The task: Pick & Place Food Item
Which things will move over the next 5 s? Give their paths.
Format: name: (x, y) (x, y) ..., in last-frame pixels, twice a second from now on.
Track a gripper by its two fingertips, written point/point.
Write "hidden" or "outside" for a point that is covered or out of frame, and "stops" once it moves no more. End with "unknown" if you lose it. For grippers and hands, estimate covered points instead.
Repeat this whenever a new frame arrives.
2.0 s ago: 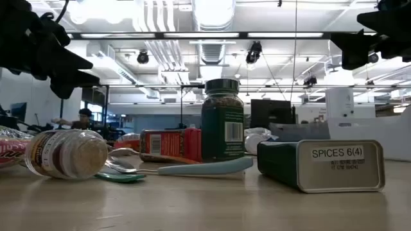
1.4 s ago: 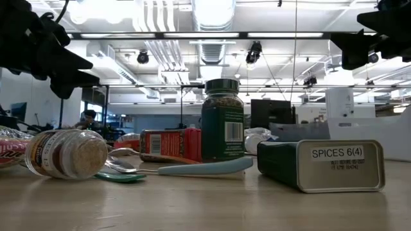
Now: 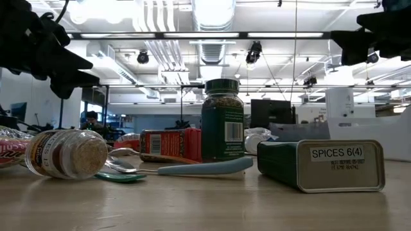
robot's left gripper: (98, 81)/(91, 68) (98, 81)/(91, 68) (105, 65)/(101, 50) (109, 58)/(108, 39) (118, 45)/(116, 24) (121, 31)/(118, 9) stops
robot's right gripper: (355, 22)/(330, 36) (335, 6)/(324, 24) (317, 11)/(317, 35) (302, 20)/(309, 45) (292, 36)/(304, 58) (287, 33)/(298, 55) (266, 67)/(279, 86) (253, 96)/(270, 109) (255, 119)/(272, 130) (267, 127)/(284, 138) (259, 138)/(275, 149)

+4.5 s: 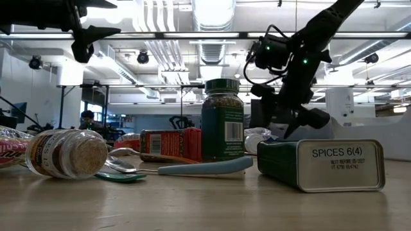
clear and blue plastic bag: (257, 137) (257, 137) (257, 137) (257, 132) (254, 119) (260, 103) (276, 90) (293, 90) (300, 101) (296, 111) (298, 115)
robot's right gripper: (267, 127)/(284, 138) (259, 138)/(275, 149) (266, 140)/(273, 145) (268, 142)/(268, 142) (259, 115)/(259, 115) (268, 88)/(268, 89) (284, 70)/(284, 70) (299, 73)/(299, 73) (295, 84)/(295, 84) (295, 99)/(294, 99) (301, 92)/(301, 92)

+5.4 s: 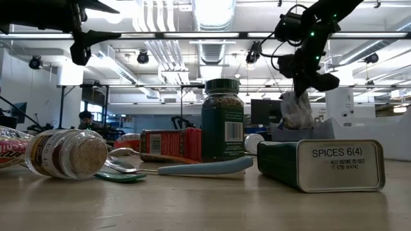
clear and blue plastic bag: (297, 114) (292, 120) (289, 123) (286, 129) (286, 129) stops
robot's left gripper: (121, 35)/(121, 13) (121, 35)/(121, 14) (121, 35)/(121, 14) (121, 35)/(121, 14) (122, 36)/(121, 14) (127, 48)/(130, 28) (127, 49)/(130, 29) (126, 51)/(129, 32) stops
robot's right gripper: (297, 96)/(297, 96) (288, 105)/(288, 105) (290, 111)/(290, 111) (288, 110)/(284, 104) (283, 82)/(291, 81) (273, 76)/(289, 80) (245, 108)/(263, 110) (241, 123)/(259, 124) (243, 138)/(261, 137) (244, 150)/(262, 148) (247, 149)/(260, 148)

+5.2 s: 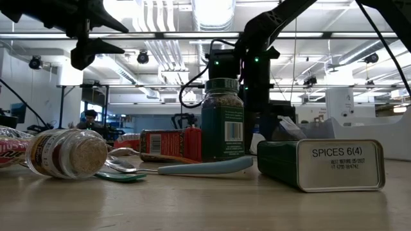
seasoning jar with white cap: (240, 143) (236, 107) (224, 53) (219, 45) (214, 37) (212, 34) (212, 35) (208, 20) (202, 1) hidden hidden
robot's left gripper: (124, 52)/(128, 32) (125, 58)/(133, 38) (154, 59)/(161, 38) (173, 57)/(184, 23) (192, 53)/(204, 17) (201, 49)/(211, 16) (203, 41)/(208, 23) (199, 27)/(203, 8) (196, 4)/outside outside outside
robot's right gripper: (249, 149)/(261, 147) (248, 104)/(254, 107) (239, 56)/(242, 65) (232, 43)/(234, 53) (228, 39)/(230, 50) (227, 38)/(229, 49) (228, 37)/(229, 48) (220, 12)/(228, 37) outside/(222, 1) outside outside

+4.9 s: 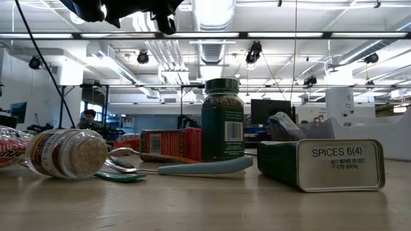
seasoning jar with white cap: hidden hidden hidden hidden hidden (251, 8) (292, 31) (330, 41) (352, 68) (369, 98) (360, 116)
robot's left gripper: outside outside outside outside outside (191, 24)/outside (186, 16)/outside (174, 7)/outside (167, 1)/outside (164, 5)/outside outside
robot's right gripper: outside outside outside outside outside outside/(266, 6) (294, 17)/(302, 26) (336, 27)/(347, 34) (357, 56)/(371, 58) (366, 85)/(382, 84) (353, 102)/(370, 102)

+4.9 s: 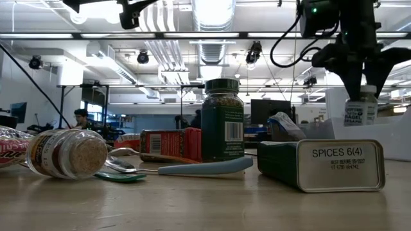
seasoning jar with white cap: (361, 114) (357, 123) (352, 127) stops
robot's left gripper: outside (158, 0)/outside (157, 3)/outside (156, 6)/outside (156, 10)/outside (152, 19)/outside (144, 19)/outside stops
robot's right gripper: (357, 100)/(374, 99) (353, 111)/(369, 110) (339, 112)/(361, 110) (340, 105)/(364, 103) (313, 64)/(339, 68) (283, 89)/(308, 89) (263, 117)/(294, 118) (267, 140)/(302, 141) (263, 157)/(297, 155) (266, 156)/(292, 154) (273, 160)/(283, 160)

